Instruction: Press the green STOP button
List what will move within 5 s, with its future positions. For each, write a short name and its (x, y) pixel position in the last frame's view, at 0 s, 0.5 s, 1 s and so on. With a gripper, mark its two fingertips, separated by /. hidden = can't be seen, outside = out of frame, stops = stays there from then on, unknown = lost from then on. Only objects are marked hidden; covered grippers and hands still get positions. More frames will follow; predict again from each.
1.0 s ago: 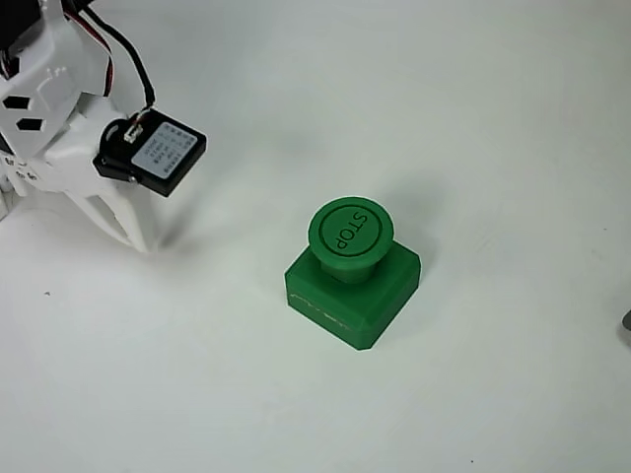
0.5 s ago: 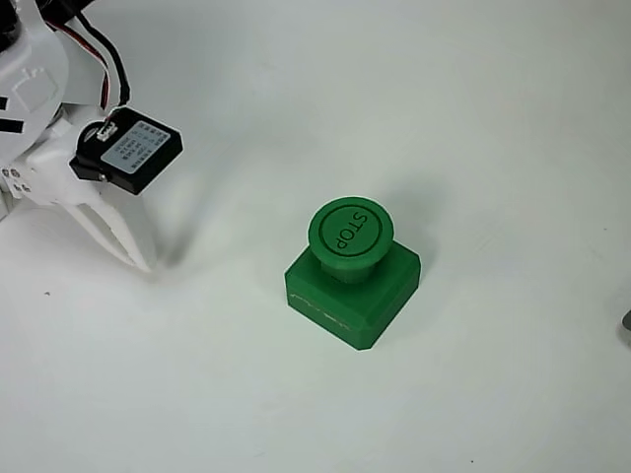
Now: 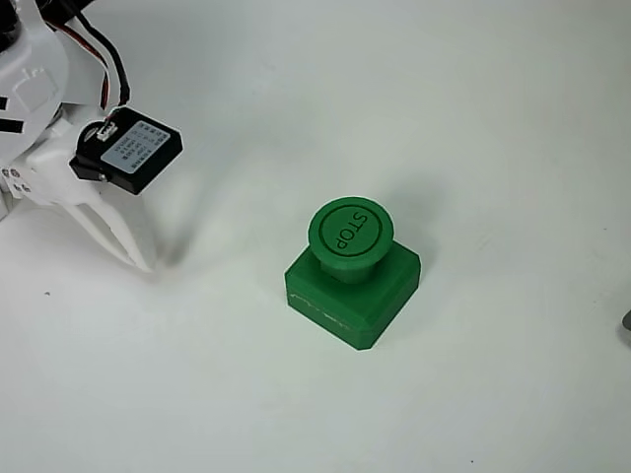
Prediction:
white robot gripper: (142, 269)/(151, 272) (146, 257)/(155, 260) (149, 245)/(159, 248) (153, 233)/(164, 236) (192, 236)/(204, 240) (235, 244)/(248, 249) (270, 242)/(284, 247) (304, 235)/(319, 240) (326, 230)/(342, 235) (338, 232)/(354, 237) (347, 235)/(364, 239)

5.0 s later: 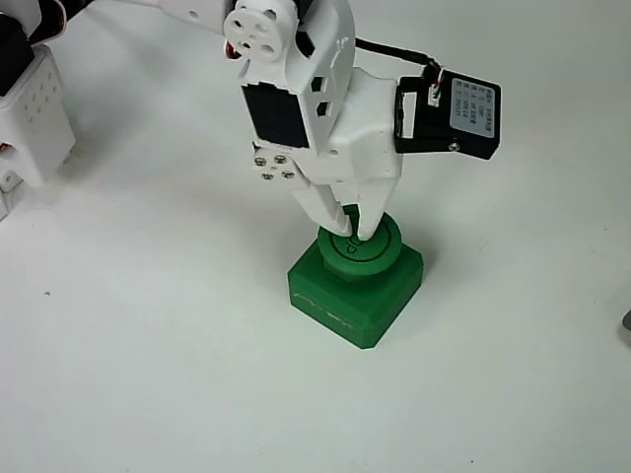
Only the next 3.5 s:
green STOP button: (356, 276) (369, 273) (371, 272) (379, 272) (387, 273) (388, 271) (387, 266) (386, 264)
white robot gripper: (347, 235)/(364, 239) (360, 232)/(377, 236) (362, 232)/(379, 236) (371, 233)/(388, 239) (381, 235)/(396, 241) (372, 223)/(388, 229) (349, 202)/(365, 208) (337, 198)/(353, 204)

